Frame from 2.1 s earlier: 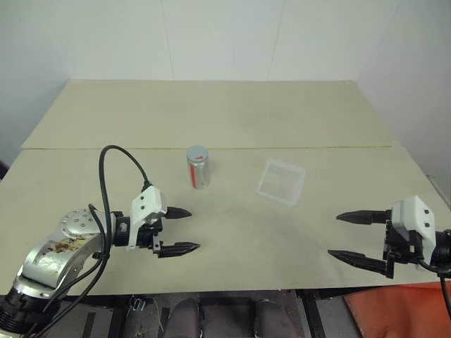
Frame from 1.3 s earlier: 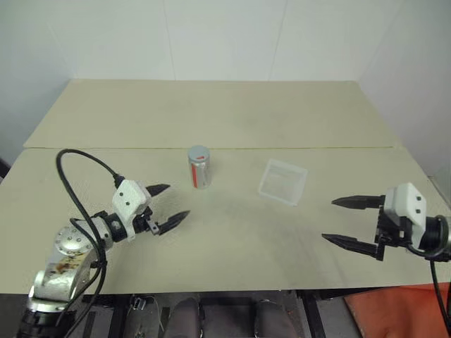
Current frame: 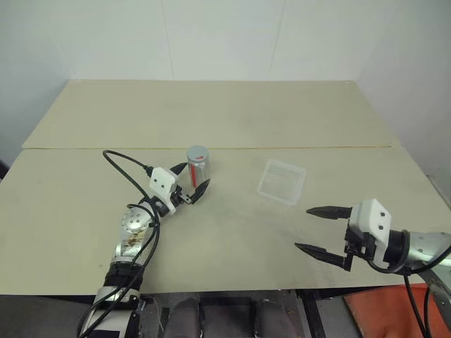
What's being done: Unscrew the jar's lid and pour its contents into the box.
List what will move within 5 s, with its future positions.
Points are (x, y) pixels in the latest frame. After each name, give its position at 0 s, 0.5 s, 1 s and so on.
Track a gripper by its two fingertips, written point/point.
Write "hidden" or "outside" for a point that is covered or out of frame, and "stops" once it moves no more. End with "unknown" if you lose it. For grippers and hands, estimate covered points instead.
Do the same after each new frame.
silver jar with red stripe: (199, 169) (199, 169) (201, 168) (204, 167) (218, 169) (235, 175) (238, 175) (238, 175) (245, 188) (252, 202) (257, 202)
gray lid with red mark: (197, 154) (198, 154) (200, 153) (203, 152) (218, 153) (236, 158) (239, 159) (239, 159) (246, 172) (253, 185) (259, 187)
left gripper: (188, 163)/(210, 179) (193, 159)/(214, 174) (196, 158)/(213, 171) (199, 159)/(212, 169) (214, 161)/(225, 172) (231, 168)/(242, 181) (234, 168)/(245, 180) (234, 168)/(244, 180) (241, 180)/(250, 194) (248, 192)/(257, 207) (253, 193)/(262, 209)
right gripper: (306, 211)/(295, 244) (310, 209)/(298, 240) (310, 204)/(297, 235) (310, 195)/(294, 226) (282, 170)/(262, 198) (249, 153)/(225, 174) (247, 146)/(221, 165) (244, 148)/(225, 163) (246, 160)/(234, 180) (249, 172)/(244, 197) (250, 171)/(252, 201)

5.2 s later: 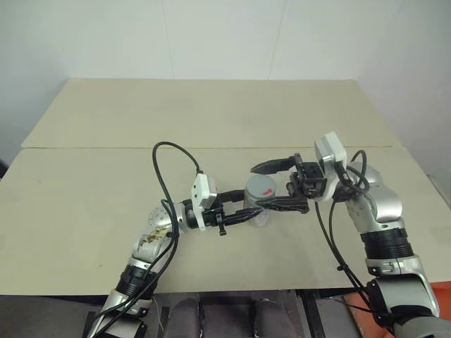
silver jar with red stripe: (259, 203) (259, 199) (259, 194) (259, 194) (256, 193) (249, 192) stops
gray lid with red mark: (261, 187) (262, 183) (263, 178) (262, 180) (259, 178) (252, 176) stops
left gripper: (255, 194)/(264, 209) (256, 190)/(264, 205) (256, 186)/(266, 200) (256, 187)/(265, 200) (253, 185)/(262, 199) (245, 184)/(254, 196) stops
right gripper: (250, 170)/(255, 202) (258, 160)/(252, 193) (264, 149)/(247, 180) (257, 152)/(241, 182) (261, 155)/(244, 183) (271, 152)/(255, 181) (263, 152)/(247, 181) (255, 151)/(240, 181) (254, 153)/(239, 182) (262, 156)/(246, 184) (269, 159)/(253, 187)

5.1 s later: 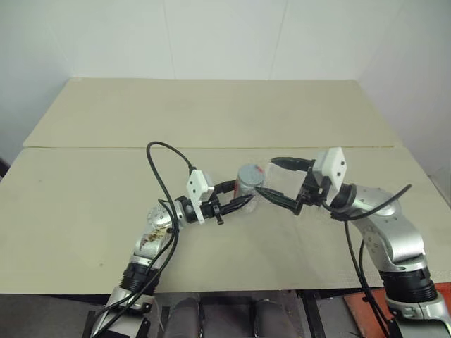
right gripper: (271, 160)/(254, 187) (278, 165)/(264, 195) (262, 160)/(248, 191) (254, 154)/(239, 184) (256, 155)/(242, 184) (266, 159)/(252, 187) (271, 160)/(257, 189) (258, 155)/(245, 186) (253, 155)/(239, 185) (259, 160)/(246, 189) (269, 165)/(256, 193)

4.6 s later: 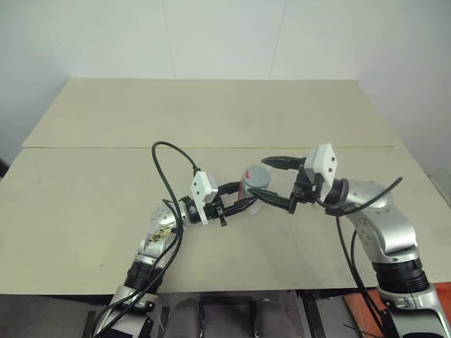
silver jar with red stripe: (252, 192) (253, 194) (254, 194) (254, 194) (255, 193) (255, 193) (255, 197) (255, 202) (255, 208) (252, 204) (241, 183)
gray lid with red mark: (256, 177) (256, 179) (258, 181) (259, 180) (259, 179) (259, 179) (260, 177) (261, 175) (263, 173) (302, 165) (333, 204)
left gripper: (249, 184)/(258, 198) (249, 185)/(259, 199) (251, 187)/(259, 201) (252, 186)/(260, 201) (252, 185)/(260, 200) (252, 185)/(261, 199) (252, 189)/(260, 204) (252, 194)/(259, 211) (252, 200)/(258, 218) (249, 195)/(256, 212) (238, 176)/(246, 190)
right gripper: (261, 161)/(247, 189) (271, 166)/(258, 194) (271, 168)/(258, 198) (261, 161)/(248, 191) (260, 162)/(248, 192) (259, 165)/(250, 189) (258, 164)/(252, 187) (258, 162)/(254, 185) (258, 160)/(256, 183) (301, 153)/(292, 172) (336, 195)/(319, 204)

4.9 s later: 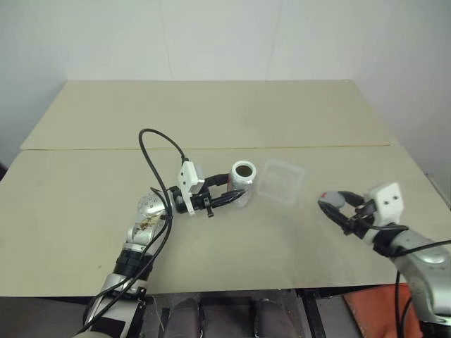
silver jar with red stripe: (241, 184) (240, 181) (240, 165) (264, 149) (276, 142) (288, 144) (275, 145) (248, 146) (221, 151) (218, 165) (216, 169)
gray lid with red mark: (332, 201) (337, 215) (337, 215) (338, 215) (339, 215) (342, 216) (342, 216) (339, 215) (338, 215) hidden hidden
left gripper: (238, 177)/(246, 190) (236, 175)/(244, 188) (237, 158)/(243, 173) (264, 141)/(266, 157) (282, 136)/(286, 141) (293, 142)/(297, 145) (277, 143)/(284, 147) (246, 143)/(256, 148) (216, 146)/(230, 152) (212, 158)/(225, 165) (210, 157)/(231, 171)
right gripper: (335, 192)/(318, 201) (340, 208)/(323, 214) (354, 195)/(326, 209) (344, 196)/(317, 217) (334, 203)/(307, 227) (333, 208)/(306, 231) (327, 208)/(301, 231) (317, 204)/(293, 229) (307, 199)/(286, 225) (304, 204)/(283, 229) (304, 203)/(283, 228)

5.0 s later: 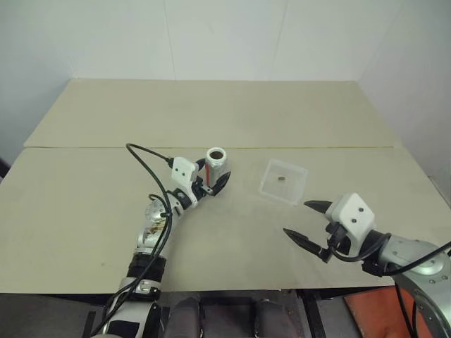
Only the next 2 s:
left gripper: (210, 157)/(231, 171) (190, 184)/(211, 198) (146, 205)/(164, 230) (125, 215)/(144, 243) (123, 213)/(144, 241)
right gripper: (304, 203)/(283, 228) (302, 204)/(283, 230) (346, 199)/(331, 229) (351, 193)/(343, 227) (340, 190)/(335, 225)

